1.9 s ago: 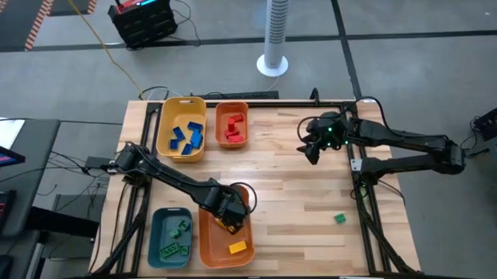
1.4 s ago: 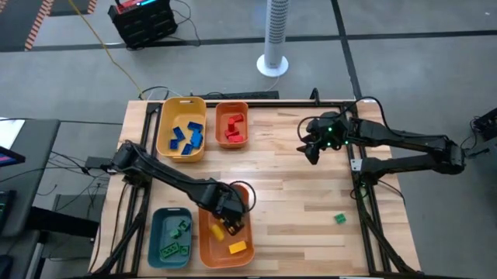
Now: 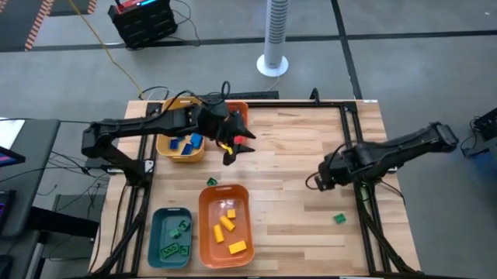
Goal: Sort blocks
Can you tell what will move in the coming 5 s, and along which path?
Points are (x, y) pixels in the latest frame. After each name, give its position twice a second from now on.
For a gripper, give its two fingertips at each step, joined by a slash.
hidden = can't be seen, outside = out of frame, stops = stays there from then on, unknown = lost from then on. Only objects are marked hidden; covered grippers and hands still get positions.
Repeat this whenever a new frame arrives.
green square block: (340, 219) (340, 219) (340, 219) (340, 219) hidden hidden (269, 156) (262, 153) (261, 153) (261, 155) (260, 157)
robot's left gripper: (256, 139)/(255, 151) (245, 137)/(243, 149) (242, 133)/(241, 144) (241, 132)/(240, 144) (248, 138)/(245, 149) (246, 131)/(245, 144) (253, 138)/(249, 160) (262, 142)/(258, 164) (265, 146)/(261, 168) (267, 157)/(265, 165) (267, 158)/(265, 166)
robot's right gripper: (325, 185)/(335, 182) (339, 215)/(349, 208) (334, 222)/(346, 215) (335, 224)/(344, 218) (326, 213)/(330, 210) (281, 180)/(284, 178) (268, 157)/(268, 156) (258, 155)/(258, 154) (258, 154)/(258, 153) (258, 156)/(258, 155) (258, 150)/(258, 150)

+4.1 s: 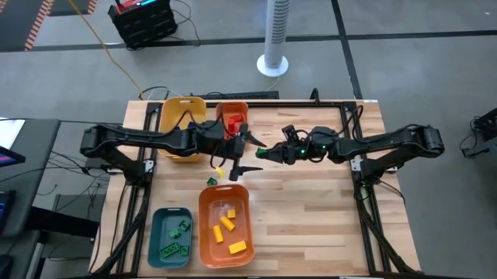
green square block: (261, 153) (261, 155) (260, 158) hidden hidden hidden hidden hidden hidden (165, 229) (165, 229)
robot's left gripper: (267, 148)/(263, 169) (267, 157)/(265, 165) (266, 158)/(265, 166) (254, 154)/(252, 162) (226, 152)/(227, 158) (206, 177)/(209, 182) (170, 225)/(169, 232) (168, 232)/(169, 239) (166, 230)/(170, 243) (171, 202)/(175, 217) (190, 158)/(190, 170)
robot's right gripper: (258, 154)/(258, 153) (258, 156)/(258, 155) (258, 149)/(258, 149) (269, 141)/(271, 141) (291, 149)/(297, 146) (294, 153)/(300, 147) (295, 155)/(301, 148) (294, 150)/(301, 145) (294, 150)/(301, 145) (292, 154)/(297, 147) (292, 148)/(298, 140)

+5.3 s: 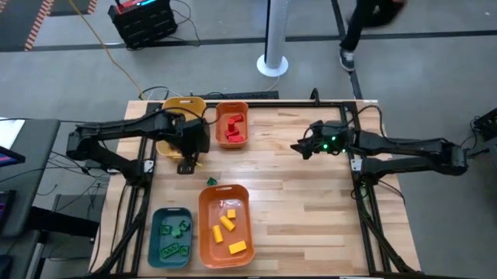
robot's left gripper: (199, 151)/(198, 163) (203, 150)/(197, 161) (210, 169)/(200, 176) (223, 166)/(217, 176) (221, 167)/(217, 179) (222, 168)/(218, 180) (218, 168)/(212, 178) (222, 160)/(217, 170) (210, 171)/(204, 181) (208, 174)/(200, 181) (213, 181)/(204, 186)
robot's right gripper: (290, 146)/(297, 141) (290, 159)/(298, 157) (290, 167)/(297, 165) (289, 168)/(296, 164) (280, 158)/(286, 151) (268, 157)/(275, 147) (274, 168)/(280, 157) (279, 178)/(286, 166) (284, 171)/(294, 163) (274, 151)/(282, 141) (275, 164)/(282, 153)

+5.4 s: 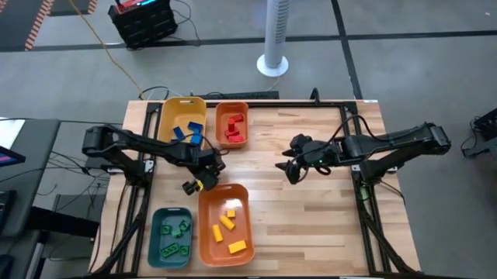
robot's left gripper: (218, 183)/(209, 190) (217, 186)/(210, 192) (209, 188)/(208, 188) (207, 181)/(206, 181) (207, 175)/(198, 185) (208, 173)/(199, 184) (208, 177)/(200, 185) (208, 176)/(204, 181) (208, 157)/(206, 164) (174, 212)/(174, 218) (164, 234)/(168, 239)
robot's right gripper: (275, 165)/(282, 154) (275, 165)/(283, 154) (275, 165)/(283, 154) (275, 164)/(282, 154) (275, 164)/(282, 154) (274, 163)/(282, 153) (274, 162)/(282, 153) (274, 162)/(282, 153) (274, 159)/(282, 149) (286, 157)/(294, 146) (288, 162)/(294, 148)

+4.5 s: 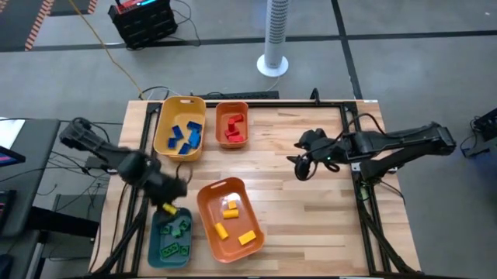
robot's left gripper: (174, 212)/(174, 218) (164, 234)/(168, 239) (160, 233)/(168, 239) (174, 217)/(184, 223) (194, 158)/(202, 165) (223, 139)/(226, 147) (227, 156)/(228, 162) (216, 154)/(217, 161) (211, 148)/(213, 153) (211, 155)/(211, 156) (208, 164)/(208, 164)
robot's right gripper: (286, 157)/(294, 146) (288, 162)/(294, 148) (289, 169)/(294, 155) (292, 163)/(296, 148) (307, 150)/(312, 141) (316, 120)/(320, 121) (317, 120)/(322, 123) (323, 126)/(326, 126) (322, 136)/(323, 134) (316, 142)/(316, 140) (319, 135)/(320, 134)

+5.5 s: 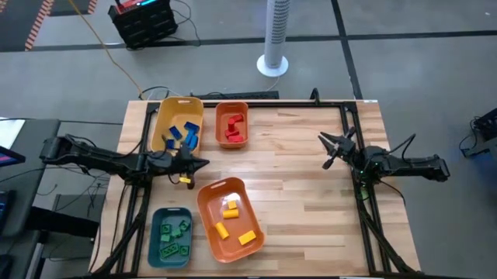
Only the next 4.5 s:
yellow bin: (177, 129) (181, 134) (182, 135) stops
robot's left gripper: (210, 161)/(210, 161) (208, 182)/(208, 182) (208, 182)/(208, 182) (211, 179)/(211, 179) (212, 178)/(212, 178) (203, 180)/(203, 180) (191, 178)/(191, 178) stops
robot's right gripper: (318, 136)/(321, 133) (318, 136)/(321, 133) (318, 136)/(321, 133) (318, 136)/(321, 133) (318, 136)/(321, 133) (318, 136)/(321, 133) (318, 136)/(321, 133) (318, 136)/(320, 133) (318, 136)/(321, 133) (311, 152)/(311, 148)

